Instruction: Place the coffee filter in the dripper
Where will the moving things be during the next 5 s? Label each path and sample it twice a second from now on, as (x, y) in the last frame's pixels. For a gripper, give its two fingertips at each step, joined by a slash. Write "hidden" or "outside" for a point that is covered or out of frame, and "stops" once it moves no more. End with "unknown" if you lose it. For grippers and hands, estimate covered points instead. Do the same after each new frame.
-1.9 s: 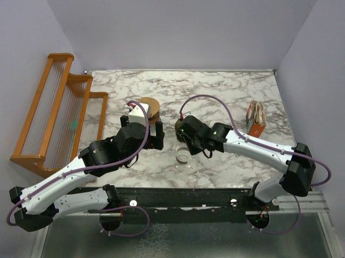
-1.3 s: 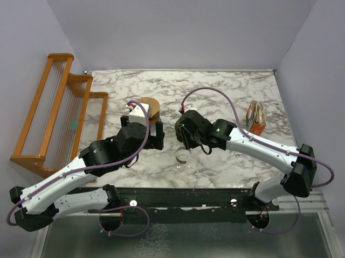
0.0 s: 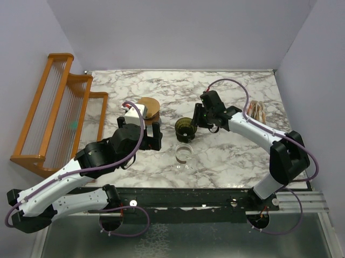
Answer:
olive green coffee dripper: (185, 130) (185, 130) (185, 130) (189, 124) (190, 127) (187, 140) (185, 147) stops
robot's right gripper: (192, 124)/(199, 125) (194, 129)/(199, 131) (195, 127)/(195, 127) (199, 122)/(199, 122) (200, 115)/(200, 115) (196, 133)/(196, 133) (193, 140)/(193, 140) (192, 142)/(192, 141) (191, 142)/(193, 141) (189, 139)/(196, 138) (208, 114)/(217, 113)

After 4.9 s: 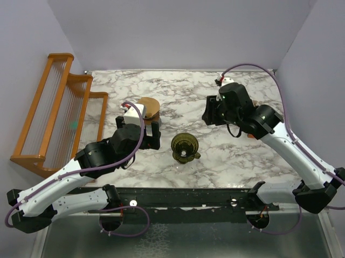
white paper coffee filter: hidden hidden (257, 114) (257, 114) (257, 114) (257, 114) (257, 114) (258, 111) (258, 108) (259, 105) (260, 104)
robot's left gripper: (137, 129)/(160, 133) (136, 129)/(158, 133) (134, 130)/(156, 134) stops
robot's right gripper: (203, 117)/(212, 115) (232, 105)/(242, 104) (252, 103)/(261, 103) (254, 103)/(261, 103) (252, 103)/(258, 104) (255, 103)/(258, 103) (257, 103)/(257, 103) (261, 94)/(261, 94) (262, 91)/(262, 91) (264, 89)/(264, 89) (265, 88)/(265, 88)

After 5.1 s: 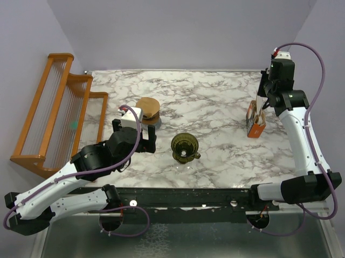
white paper coffee filter: (260, 104) (257, 102) (252, 99) (238, 97) (222, 100) (206, 107) (188, 124) (181, 139) (179, 145) stops
brown paper coffee filter: (254, 114) (257, 112) (257, 110) (252, 107) (243, 111) (236, 116) (233, 118) stops
robot's left gripper: (133, 132)/(155, 136) (134, 132)/(156, 136) (135, 132)/(157, 136) (136, 131)/(158, 136) (136, 128)/(159, 133) (142, 120)/(164, 128) (152, 116)/(173, 129) (161, 124)/(177, 142) (164, 131)/(175, 147) (170, 142)/(175, 149) (173, 149)/(173, 149)
robot's right gripper: (264, 88)/(264, 88) (262, 87)/(262, 87) (258, 86)/(258, 86) (243, 84)/(243, 84) (233, 86)/(233, 86) (222, 92)/(222, 92) (195, 110)/(195, 110) (180, 125)/(180, 125) (179, 134)/(179, 134) stops

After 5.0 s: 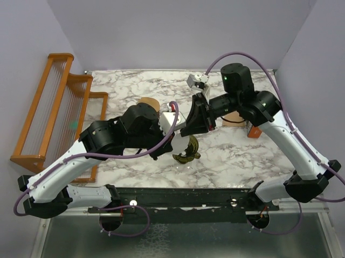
white paper coffee filter: (180, 144) (176, 146) (177, 145) (179, 146) (181, 148) (182, 148) (184, 148) (186, 147) (187, 147) (187, 144) (187, 122)
robot's left gripper: (173, 150)/(173, 150) (172, 153)/(172, 153) (176, 153)/(176, 153) (177, 155)/(177, 155) (179, 157)/(179, 157) (180, 157)/(180, 157) (182, 157)/(182, 157) (184, 157)/(184, 157) (185, 158)/(185, 158) (179, 143)/(184, 159) (166, 130)/(180, 147)
robot's right gripper: (181, 135)/(180, 133) (189, 139)/(189, 126) (195, 146)/(194, 133) (197, 148)/(196, 137) (198, 149)/(196, 139) (196, 150)/(193, 141) (193, 149)/(190, 142) (189, 148)/(186, 142) (187, 147)/(187, 147) (190, 147)/(190, 147) (189, 124)/(189, 124)

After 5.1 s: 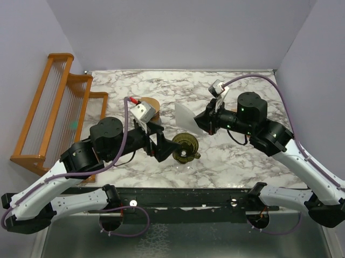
white paper coffee filter: (187, 118) (184, 110) (179, 109) (177, 108) (175, 110) (173, 113) (174, 117) (175, 122) (177, 129) (177, 133) (178, 136)
robot's left gripper: (165, 129)/(181, 144) (168, 119)/(187, 127) (158, 113)/(178, 114) (157, 111)/(178, 111) (157, 112)/(179, 111) (160, 115)/(175, 114) (164, 117)/(168, 117) (171, 121)/(171, 121) (173, 125)/(173, 125) (173, 126)/(173, 126) (172, 133)/(172, 133)
robot's right gripper: (190, 120)/(190, 120) (188, 113)/(188, 113) (185, 112)/(185, 112) (181, 111)/(181, 111) (180, 111)/(180, 111) (181, 112)/(181, 112) (180, 115)/(180, 115) (184, 119)/(186, 119) (179, 123)/(186, 121) (181, 126)/(183, 125) (184, 130)/(184, 130)

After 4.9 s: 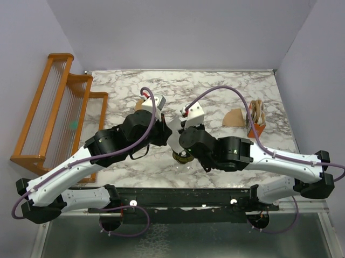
white paper coffee filter: (177, 135) (181, 140) (183, 143) stops
robot's left gripper: (171, 131)/(171, 131) (174, 138)/(174, 138) (175, 142)/(175, 142) (174, 145)/(174, 145) (171, 145)/(175, 147) (169, 137)/(180, 142) (160, 129)/(172, 133) (155, 128)/(168, 131) (154, 129)/(167, 133) stops
robot's right gripper: (183, 129)/(183, 129) (190, 137)/(190, 137) (193, 139)/(193, 139) (194, 142)/(195, 142) (191, 142)/(195, 141) (186, 137)/(195, 134) (185, 130)/(192, 128) (186, 138)/(187, 138) (183, 142)/(183, 142) (183, 148)/(183, 148) (182, 149)/(182, 149)

